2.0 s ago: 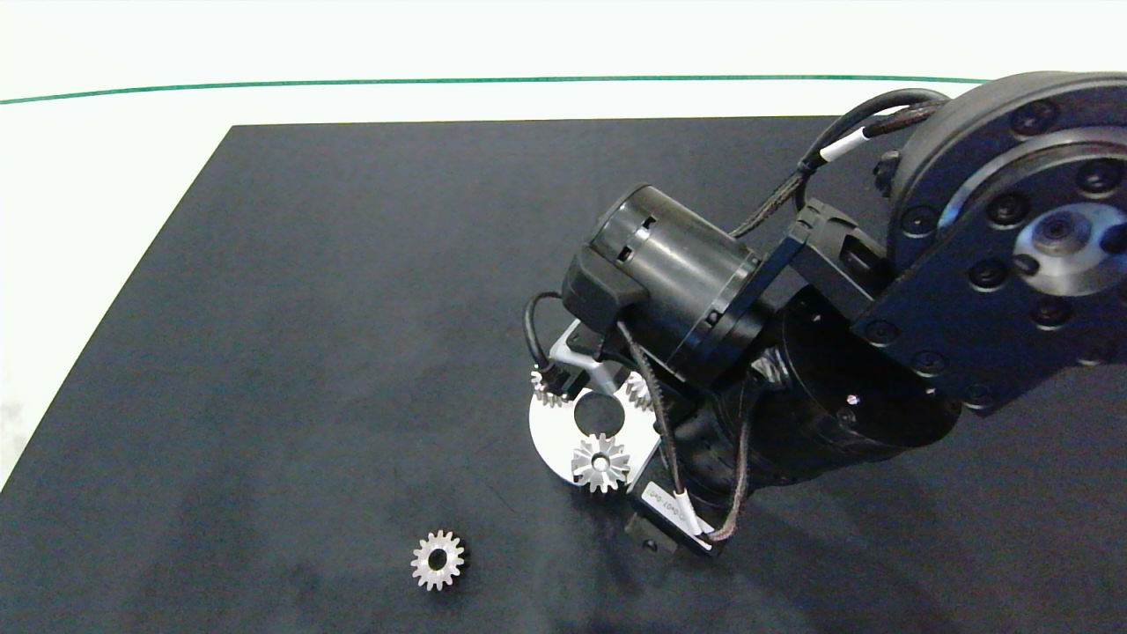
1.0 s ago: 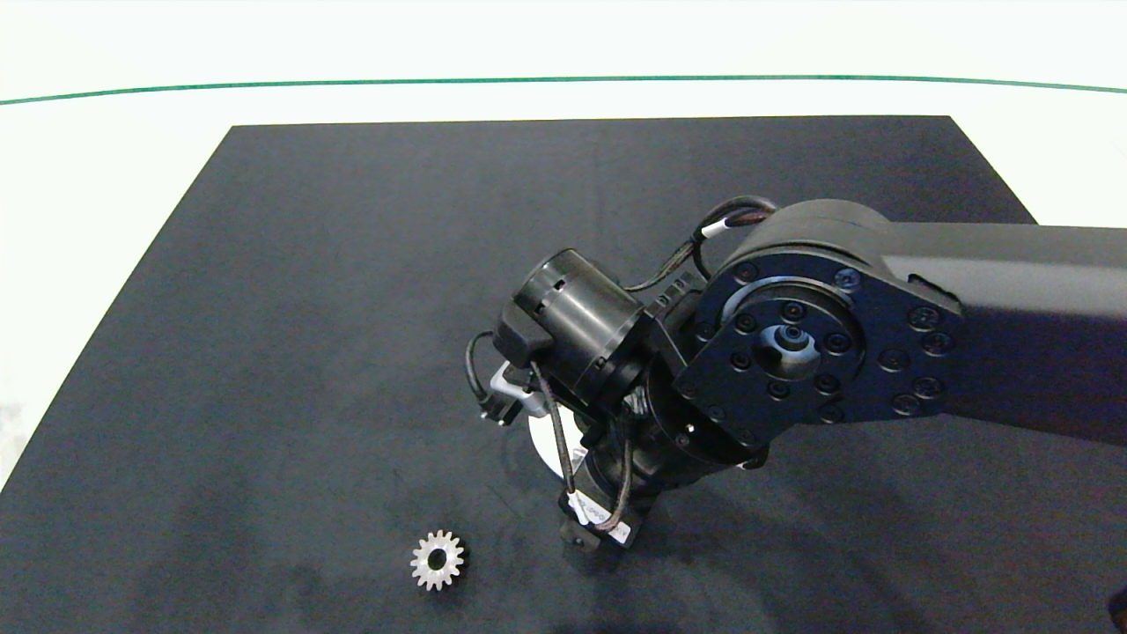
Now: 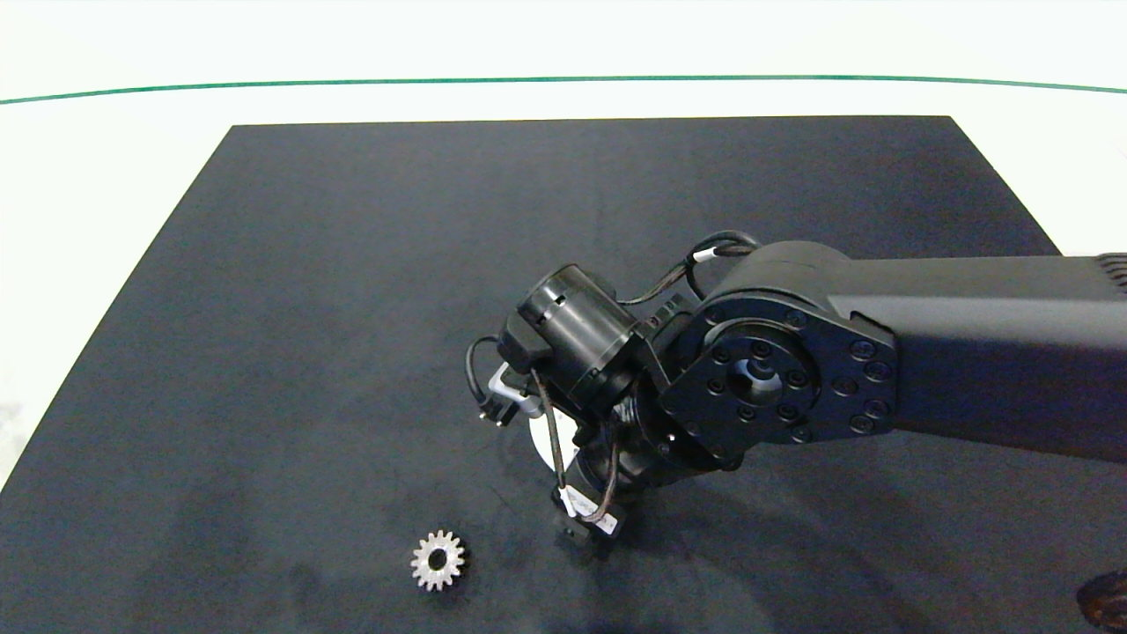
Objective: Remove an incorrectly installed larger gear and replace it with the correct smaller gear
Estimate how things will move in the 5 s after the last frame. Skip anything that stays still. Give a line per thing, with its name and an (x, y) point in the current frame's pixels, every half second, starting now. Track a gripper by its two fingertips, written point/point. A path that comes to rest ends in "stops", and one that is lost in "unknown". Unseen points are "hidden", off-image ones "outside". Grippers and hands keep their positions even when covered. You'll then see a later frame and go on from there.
larger silver gear: hidden hidden hidden hidden (601, 463) (608, 458) (615, 454) (669, 471) (749, 513) (787, 541) (801, 550)
right gripper: (567, 521)/(615, 447) (576, 509)/(614, 445) (583, 498)/(613, 444) (586, 493)/(613, 442) (589, 489)/(614, 440) (595, 485)/(621, 435) (601, 481)/(628, 430) (654, 498)/(681, 445) (732, 544)/(762, 485) (768, 572)/(802, 514) (781, 580)/(818, 523)

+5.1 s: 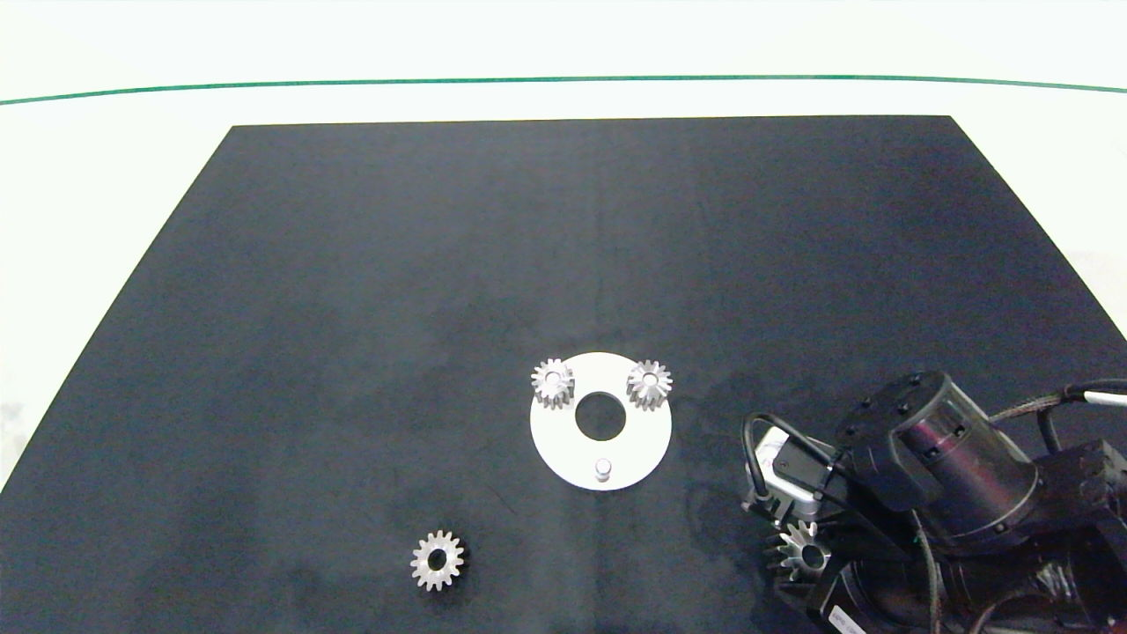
right gripper: (785, 581)/(822, 525) (795, 583)/(836, 528) (789, 595)/(843, 526) (846, 532)/(886, 481) (927, 440)/(942, 420) (960, 394)/(965, 387) stops
left gripper: outside outside outside outside (238, 495)/(241, 481) (292, 513)/(296, 499) (375, 530)/(378, 516) (413, 544)/(413, 518) (423, 563)/(421, 516) (434, 580)/(428, 515) (440, 590)/(432, 523)

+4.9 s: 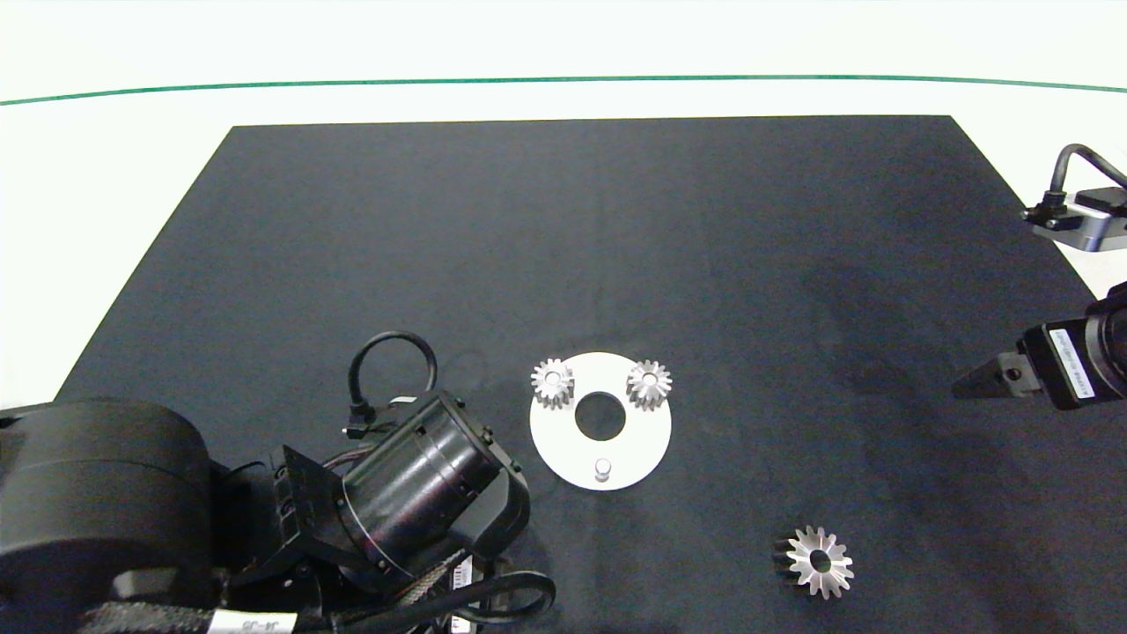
right gripper: (951, 393)/(956, 386) (989, 386)/(994, 379) (946, 394)/(951, 387) (946, 396)/(951, 389) (944, 396)/(949, 389) (941, 398)/(946, 391) (937, 400)/(943, 393) (934, 402)/(940, 395) (933, 403)/(939, 396) (943, 399)/(948, 392) (963, 387)/(969, 380)
left gripper: (440, 590)/(431, 523) (442, 593)/(433, 526) (442, 593)/(433, 527) (442, 593)/(433, 527) (442, 593)/(433, 527) (442, 590)/(433, 530) (441, 586)/(433, 534) (440, 583)/(433, 537) (442, 584)/(435, 539) (463, 566)/(456, 521) (519, 517)/(513, 470)

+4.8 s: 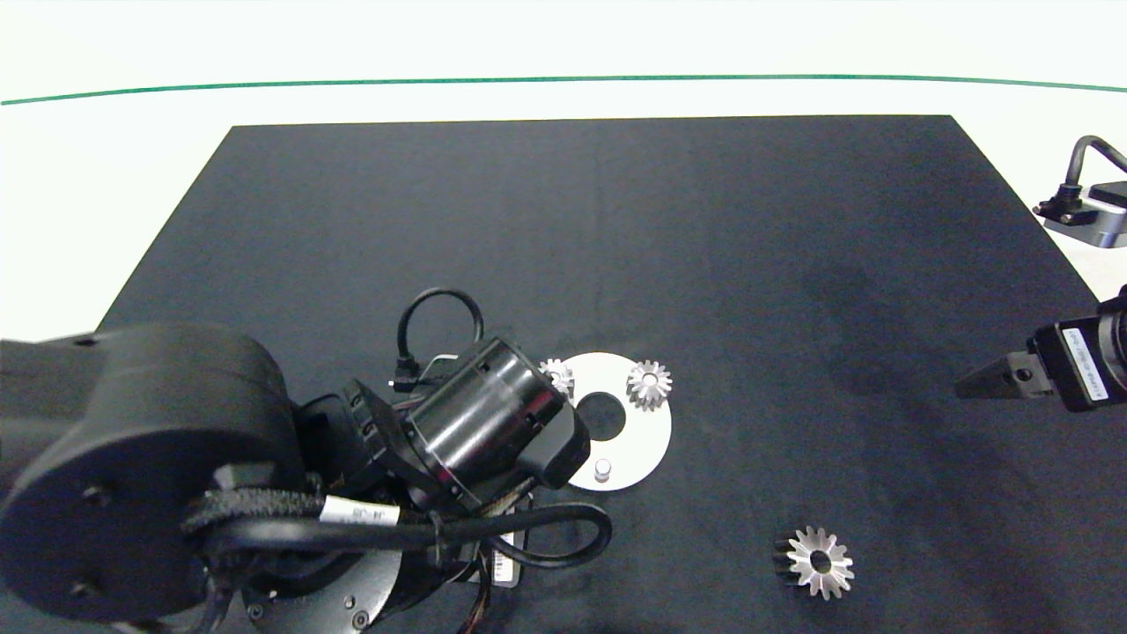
right gripper: (954, 393)/(960, 386) (981, 380)/(986, 372) (1028, 366)/(1032, 359) (1056, 362)/(1060, 355) stops
left gripper: (488, 541)/(481, 495) (561, 491)/(556, 444) (609, 483)/(604, 435) (617, 480)/(611, 432) (614, 482)/(608, 436) (607, 484)/(603, 440) (606, 485)/(602, 441) (606, 487)/(602, 443) (606, 489)/(602, 445) (606, 492)/(602, 443) (598, 498)/(601, 437)

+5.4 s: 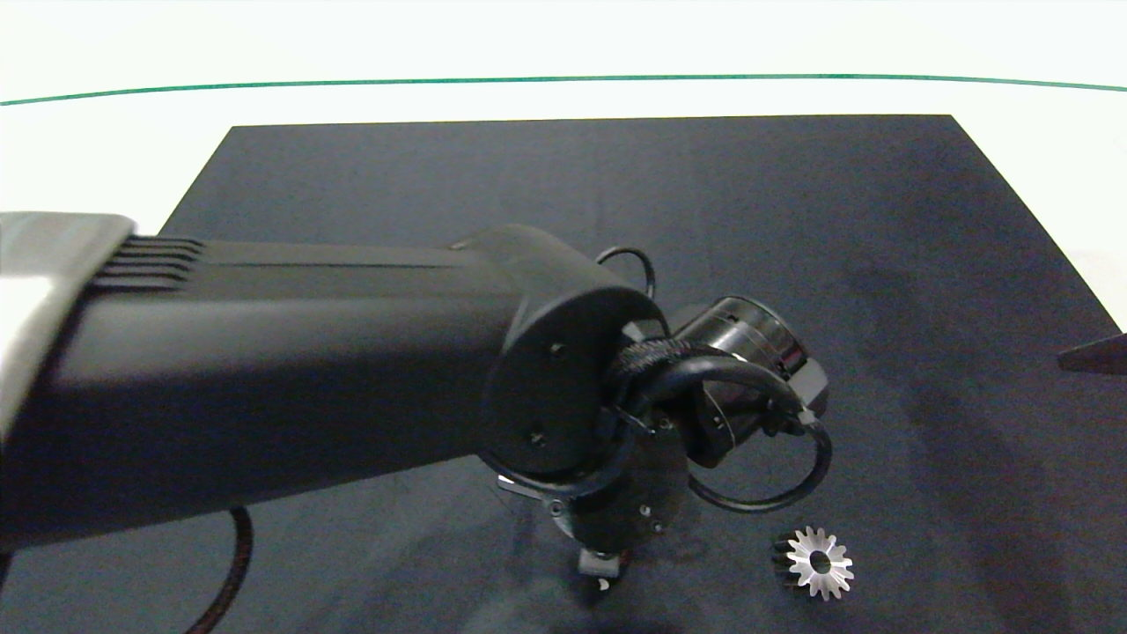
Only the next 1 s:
right gripper: (1057, 365)/(1060, 358) (1040, 386)/(1044, 379) (1017, 395)/(1021, 388)
left gripper: (590, 504)/(600, 432) (442, 392)/(440, 354) (291, 355)/(289, 338)

